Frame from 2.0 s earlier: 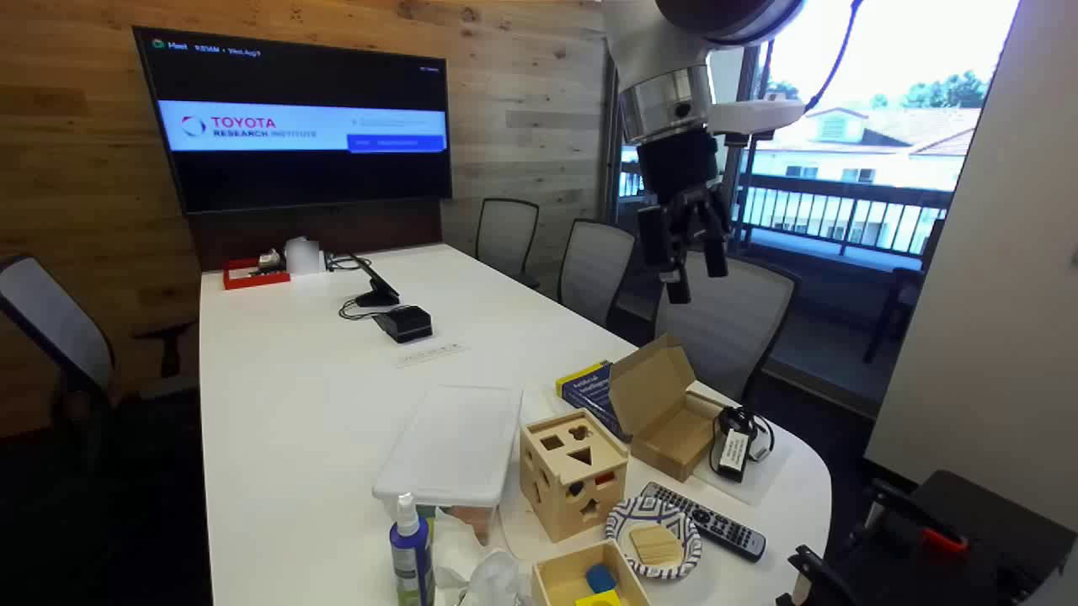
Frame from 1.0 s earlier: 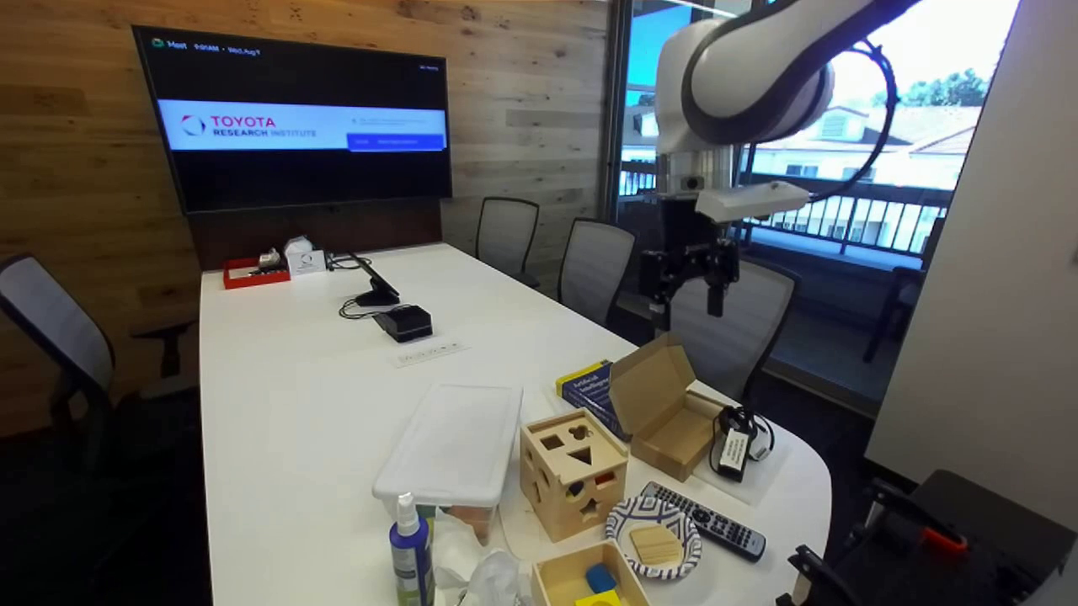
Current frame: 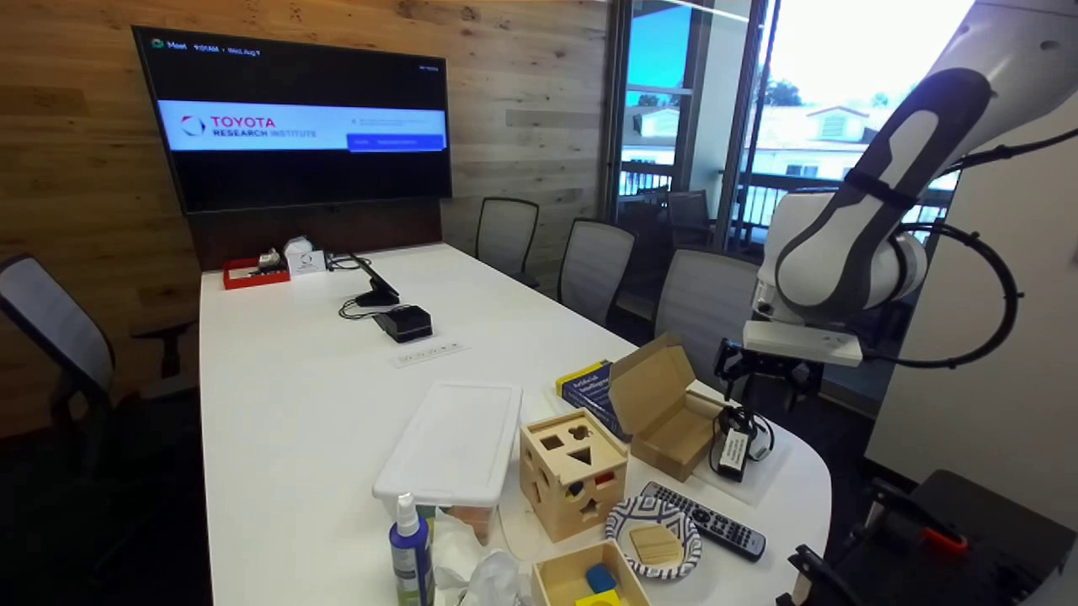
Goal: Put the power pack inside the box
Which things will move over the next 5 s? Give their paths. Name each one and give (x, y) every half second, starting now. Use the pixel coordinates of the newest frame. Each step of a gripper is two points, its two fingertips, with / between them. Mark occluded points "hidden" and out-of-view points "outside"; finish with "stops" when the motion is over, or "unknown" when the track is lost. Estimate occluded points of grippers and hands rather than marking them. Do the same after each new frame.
black power pack with cable: (736, 448) (736, 448) (736, 448) (736, 448) (736, 448) (737, 448) (737, 446) (733, 429) (718, 396) (699, 380) (692, 369)
gripper: (784, 407)/(728, 397) (800, 428)/(746, 413) (782, 444)/(731, 428) (776, 452)/(727, 437) (767, 460)/(720, 447) (761, 467)/(723, 455) (751, 465)/(726, 457) (747, 442)/(723, 434) (727, 397)/(703, 389) (705, 374)/(682, 366) (700, 352)/(678, 343)

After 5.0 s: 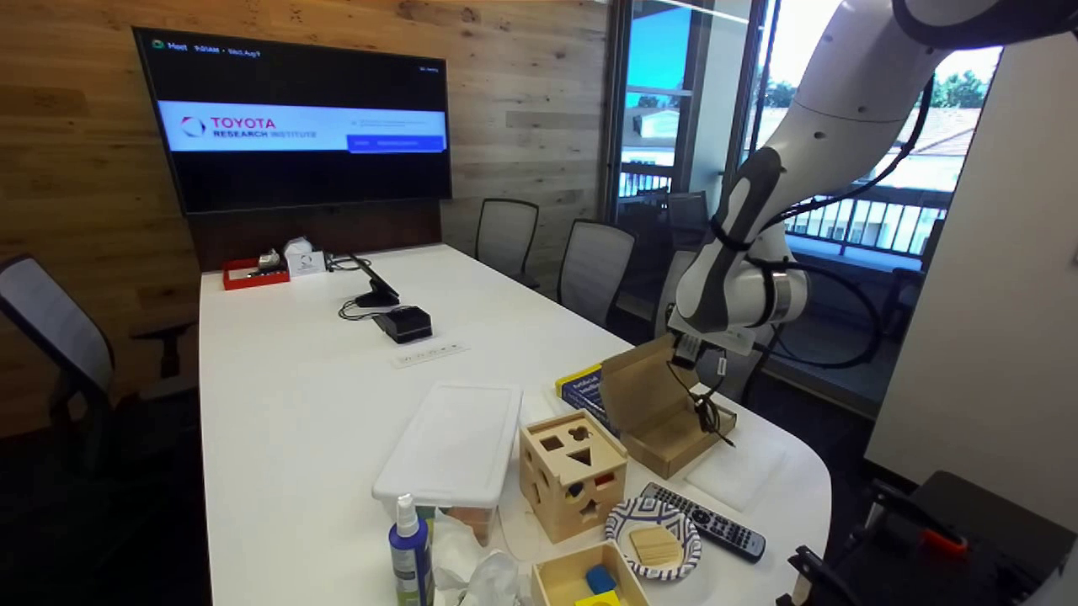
black power pack with cable: (692, 369) (682, 357) (678, 372) (675, 394) (672, 416) (667, 421) (662, 426) (659, 430) (660, 437) (660, 445) (657, 446)
white packaging sheet: (736, 471) (736, 471) (736, 471) (736, 471) (736, 471) (739, 473) (741, 475) (745, 477) (755, 484) (767, 493) (767, 493)
gripper: (700, 352)/(678, 343) (701, 327)/(679, 319) (695, 358)/(673, 350) (695, 399)/(672, 389) (689, 424)/(669, 412) (684, 441)/(665, 428) (673, 446)/(655, 431) (669, 447)/(653, 430) (672, 456)/(655, 439) (672, 467)/(654, 450) (672, 469)/(649, 446)

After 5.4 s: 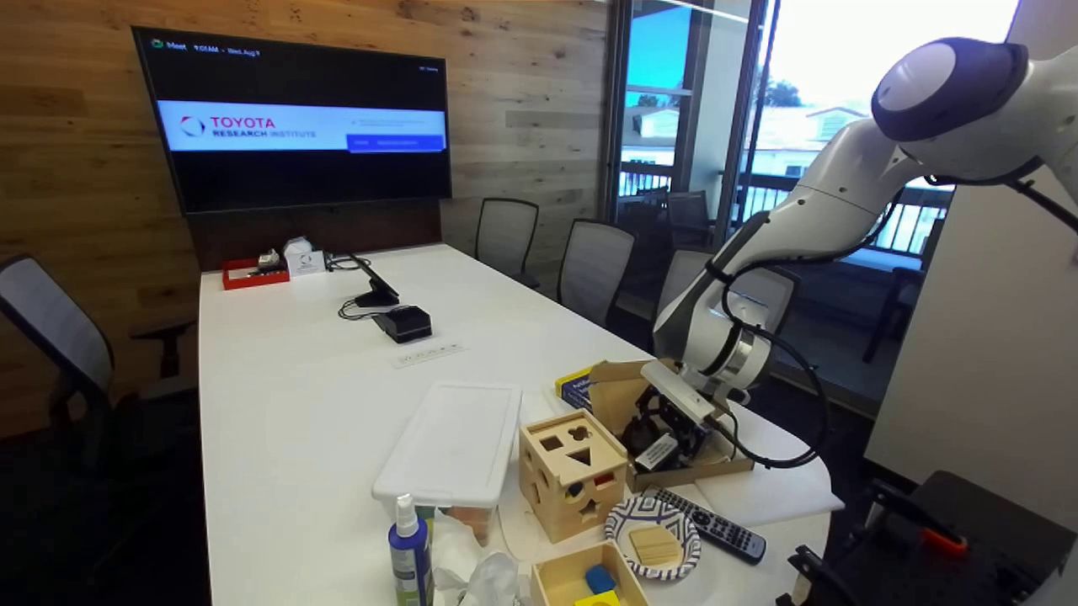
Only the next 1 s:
gripper: (673, 464)/(642, 432) (688, 440)/(649, 411) (700, 395)/(652, 373)

